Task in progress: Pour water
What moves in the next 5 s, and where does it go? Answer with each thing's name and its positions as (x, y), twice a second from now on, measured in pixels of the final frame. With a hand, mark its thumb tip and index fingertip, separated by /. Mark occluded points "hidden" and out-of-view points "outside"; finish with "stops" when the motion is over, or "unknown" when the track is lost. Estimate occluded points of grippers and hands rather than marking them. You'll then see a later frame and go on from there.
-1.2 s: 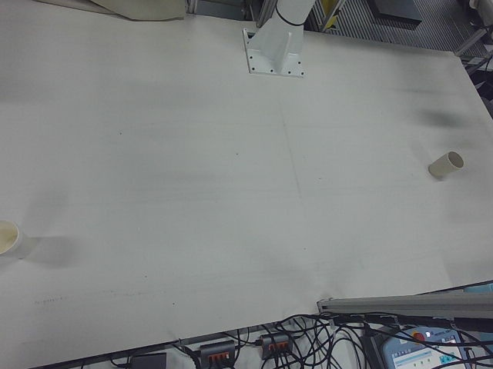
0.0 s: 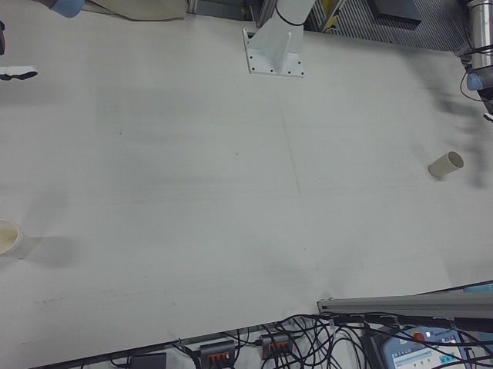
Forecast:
single beige paper cup: (446, 165) (446, 165) (446, 164) (445, 164) (445, 164) (446, 164) (448, 164) (449, 164) (453, 164) stops
left robot hand: (37, 73)/(0, 131) (38, 76)/(0, 134) (38, 77)/(0, 136) (36, 75)/(0, 134) (33, 72)/(0, 132) outside outside outside outside outside (34, 198)/(0, 265)
right robot hand: (483, 115)/(491, 163) (470, 124)/(488, 174) (458, 131)/(480, 183) (447, 136)/(466, 186) (436, 141)/(451, 190) (438, 143)/(449, 184) (440, 145)/(447, 178) (442, 148)/(446, 172) (445, 154)/(449, 171) stops

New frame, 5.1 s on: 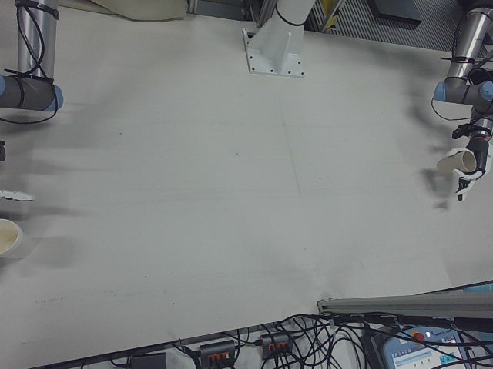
stack of white paper cups: (11, 241) (8, 232) (5, 223) (10, 215) (65, 212) (127, 203) (213, 181) (299, 158) (348, 142) (203, 164) (93, 186)
single beige paper cup: (457, 162) (458, 162) (459, 162) (459, 161) (455, 155) (446, 150) (420, 150) (393, 149) (381, 150) (442, 156) (475, 159)
left robot hand: (34, 198)/(0, 265) (25, 202)/(1, 258) (17, 205)/(2, 251) (17, 207)/(10, 244) (69, 207)/(63, 238) (129, 201)/(126, 229) (212, 179)/(218, 206) (295, 157)/(309, 184) (343, 141)/(362, 167) (201, 159)/(204, 186) (100, 180)/(94, 208)
right robot hand: (447, 155)/(453, 170) (448, 154)/(454, 170) (449, 153)/(456, 169) (449, 152)/(456, 168) (447, 144)/(451, 162) (438, 139)/(440, 157) (414, 139)/(414, 158) (389, 140)/(389, 159) (378, 141)/(376, 161) (436, 146)/(438, 165) (469, 149)/(473, 166)

